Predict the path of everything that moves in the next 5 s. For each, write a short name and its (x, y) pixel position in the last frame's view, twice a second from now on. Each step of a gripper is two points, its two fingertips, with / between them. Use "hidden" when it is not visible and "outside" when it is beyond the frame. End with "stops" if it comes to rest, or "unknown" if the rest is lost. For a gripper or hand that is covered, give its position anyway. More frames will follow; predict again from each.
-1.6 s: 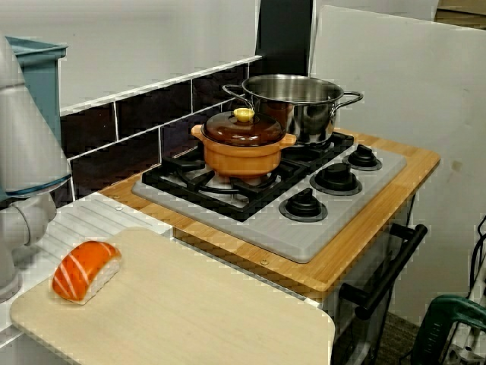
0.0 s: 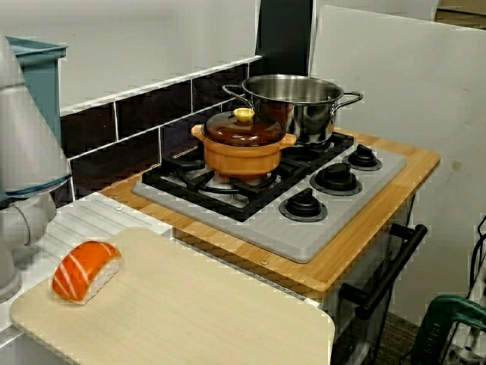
black robot gripper: outside outside (472, 12)/(465, 17) (441, 18)/(429, 23) (390, 27)/(369, 33) (341, 51)/(321, 61) (292, 75)/(273, 89) (270, 91)/(265, 110) (247, 106)/(258, 131) (260, 133)/(269, 160) (280, 147)/(279, 174)

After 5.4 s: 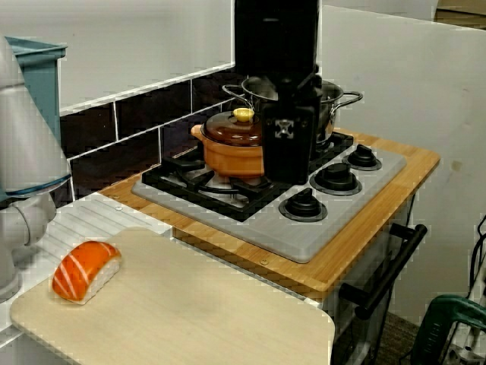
black robot gripper: (292, 154)/(286, 182) (253, 152)/(256, 173) (214, 149)/(227, 163) (178, 146)/(199, 165) (143, 144)/(172, 173) (130, 161)/(166, 192) (117, 178)/(161, 210) (98, 196)/(146, 228) (74, 214)/(125, 245) (73, 227)/(125, 256) (72, 239)/(125, 267)

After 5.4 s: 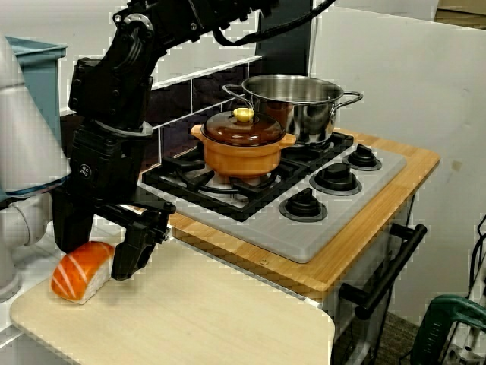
salmon sushi toy: (87, 272) (87, 272) (87, 273) (89, 273) (90, 274) (92, 273) (103, 251) (118, 225) (132, 198) (159, 172) (192, 134)
black robot gripper: (71, 249)/(125, 275) (68, 249)/(124, 275) (68, 252)/(124, 278) (69, 258)/(126, 283) (73, 262)/(125, 286) (78, 262)/(120, 283) (95, 241)/(130, 263) (114, 215)/(144, 239) (134, 189)/(158, 214) (159, 163)/(180, 188) (193, 127)/(209, 148)

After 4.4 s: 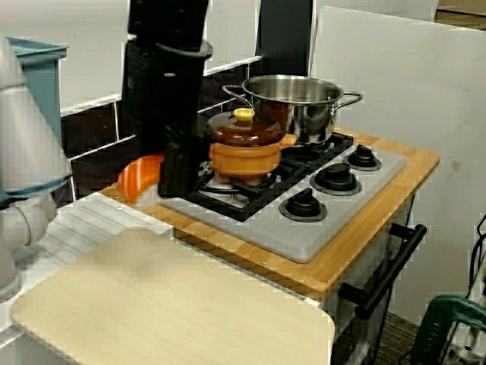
salmon sushi toy: (152, 179) (186, 141) (219, 103) (256, 65) (292, 27) (312, 18) (328, 16) (340, 14) (338, 8) (336, 3) hidden
black robot gripper: (153, 170)/(174, 195) (186, 135)/(203, 156) (220, 99)/(232, 116) (258, 65)/(268, 79) (295, 32)/(303, 42) (314, 24)/(321, 32) (330, 22)/(336, 29) (342, 20)/(347, 26) (339, 11)/(345, 16) (337, 2)/(343, 6) outside

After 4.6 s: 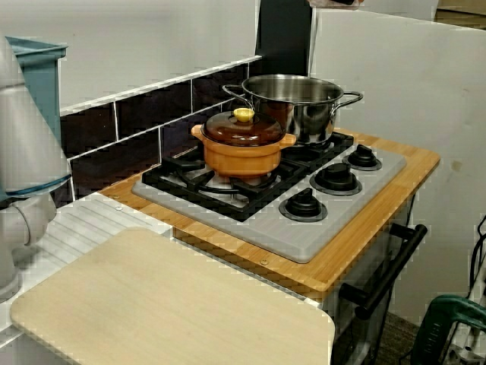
salmon sushi toy: (336, 2) hidden hidden (346, 1) (329, 13) (311, 24) hidden hidden hidden hidden hidden
black robot gripper: (336, 0)/(342, 4) outside outside (348, 0)/(352, 2) (330, 14)/(333, 18) (313, 29)/(313, 35) (315, 34)/(312, 41) (317, 38)/(311, 47) (320, 43)/(311, 52) (313, 37)/(304, 47) (303, 40)/(293, 50)

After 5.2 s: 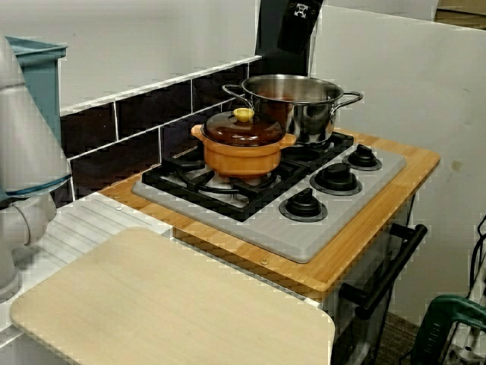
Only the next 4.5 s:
black robot gripper: (298, 42)/(289, 51) (283, 45)/(276, 56) (268, 48)/(264, 61) (270, 68)/(264, 79) (272, 88)/(264, 97) (274, 107)/(264, 116) (277, 124)/(269, 136) (275, 137)/(265, 151) (269, 148)/(257, 162) (264, 157)/(251, 171)

